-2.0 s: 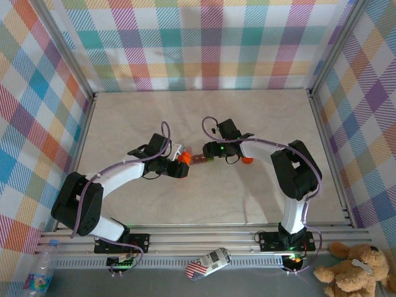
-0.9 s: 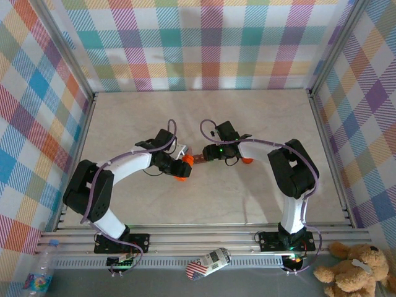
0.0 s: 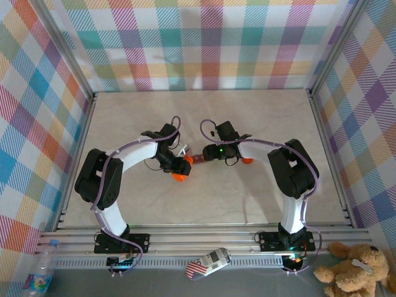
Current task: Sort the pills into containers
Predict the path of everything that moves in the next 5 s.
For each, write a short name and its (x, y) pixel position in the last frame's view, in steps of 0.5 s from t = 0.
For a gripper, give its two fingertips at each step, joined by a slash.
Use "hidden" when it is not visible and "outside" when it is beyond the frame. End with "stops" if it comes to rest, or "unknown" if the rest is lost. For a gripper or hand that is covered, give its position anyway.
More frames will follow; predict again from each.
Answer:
robot's left gripper: (179, 173)/(187, 174) (180, 171)/(188, 172) (179, 170)/(188, 171) (178, 170)/(187, 171) (178, 170)/(187, 170) (177, 170)/(186, 171) (175, 169)/(184, 170) stops

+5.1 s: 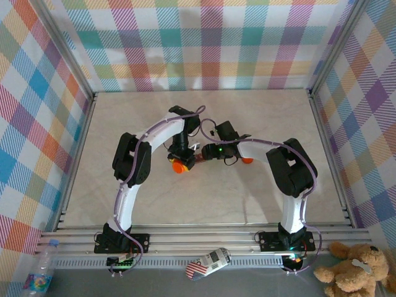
orange pill bottle: (181, 163) (180, 162) (180, 162) (179, 162) (179, 161) (179, 160) (180, 160) (180, 158) (183, 152) (188, 144) (192, 143)
robot's left gripper: (178, 167)/(186, 171) (177, 164)/(186, 168) (176, 165)/(185, 169) (175, 167)/(184, 171) (174, 164)/(183, 169) (174, 163)/(183, 168) (176, 162)/(185, 166) (175, 159)/(184, 164) (176, 164)/(184, 168) (185, 147)/(193, 152) (193, 129)/(202, 137)
robot's right gripper: (204, 155)/(216, 154) (204, 155)/(216, 154) (204, 155)/(216, 154) (204, 155)/(216, 154) (204, 155)/(216, 154) (204, 155)/(216, 154) (206, 157)/(217, 156) (206, 159)/(218, 158) (206, 154)/(219, 154) (222, 140)/(236, 141) (239, 143)/(255, 146)

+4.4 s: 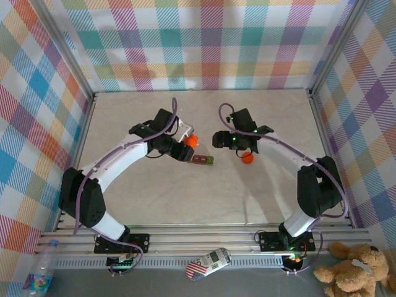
orange pill bottle: (187, 145) (191, 143) (195, 141) (197, 139) (194, 136) (193, 136) (196, 131) (201, 132) (205, 133) (207, 134) (206, 137)
orange bottle cap: (247, 158) (247, 158) (247, 158) (247, 158) (247, 158) (247, 158) (232, 117) (224, 112) (220, 121) (214, 125) (213, 128)
robot's left gripper: (183, 151)/(191, 155) (193, 132)/(201, 140) (191, 124)/(201, 133) (195, 135)/(203, 144) (193, 134)/(200, 141) (192, 135)/(200, 142) (194, 132)/(201, 138) (200, 133)/(206, 140) (204, 133)/(209, 141) (206, 134)/(210, 142) (205, 137)/(209, 146)
robot's right gripper: (216, 141)/(230, 143) (239, 142)/(255, 145) (240, 146)/(256, 149) (239, 152)/(254, 154) (240, 156)/(254, 157) (243, 157)/(251, 158) (227, 116)/(235, 118) (218, 111)/(226, 112) (216, 120)/(222, 121) (210, 125)/(216, 125) (210, 129)/(216, 129)

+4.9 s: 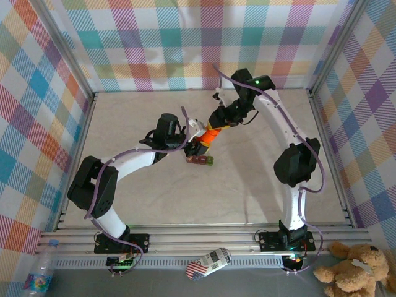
orange pill bottle: (207, 137) (206, 137) (205, 138) (204, 139) (203, 136) (204, 133) (205, 131) (206, 127) stops
orange bottle cap: (213, 127) (212, 128) (210, 129) (209, 130) (209, 127) (210, 124) (210, 122) (210, 118) stops
robot's left gripper: (205, 136)/(210, 145) (204, 138)/(208, 146) (203, 138)/(207, 146) (201, 140)/(206, 148) (202, 138)/(207, 146) (204, 133)/(209, 141) (204, 131)/(209, 140) (206, 129)/(211, 136) stops
robot's right gripper: (210, 129)/(216, 128) (207, 130)/(213, 130) (206, 129)/(212, 130) (204, 131)/(211, 132) (203, 128)/(211, 130) (202, 125)/(213, 126) (208, 113)/(220, 116) (216, 111)/(226, 113) (209, 115)/(217, 116) (207, 117)/(215, 118) (208, 118)/(214, 118)

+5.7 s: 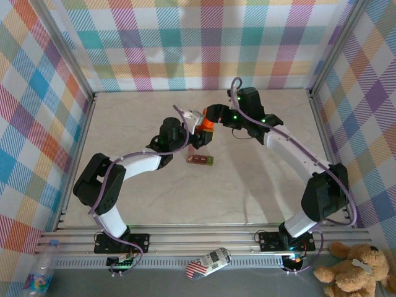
robot's right gripper: (207, 113)/(219, 116) (216, 113)/(226, 113) (206, 112)/(213, 111) (205, 113)/(211, 113) (201, 113)/(208, 113) (201, 113)/(209, 113) (203, 113)/(214, 114) (209, 108)/(218, 107) (205, 114)/(211, 113) stops

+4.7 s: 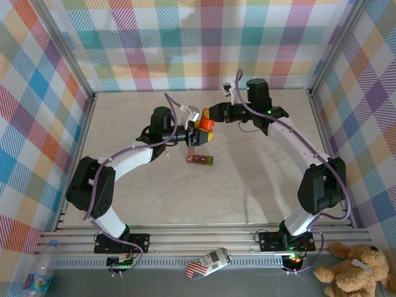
robot's left gripper: (209, 128)/(213, 133) (207, 127)/(212, 133) (204, 129)/(211, 135) (204, 124)/(212, 130) (203, 122)/(209, 128) (208, 124)/(212, 130) (208, 124)/(213, 130) (205, 124)/(210, 129) (201, 123)/(209, 129) (204, 121)/(210, 128) (209, 126)/(213, 133)
robot's right gripper: (205, 114)/(209, 113) (203, 114)/(208, 113) (201, 116)/(208, 117) (204, 112)/(215, 115) (211, 111)/(220, 111) (206, 112)/(213, 112) (206, 113)/(211, 113) (204, 113)/(209, 113) (203, 114)/(209, 115) (214, 109)/(222, 110) (205, 113)/(211, 113)

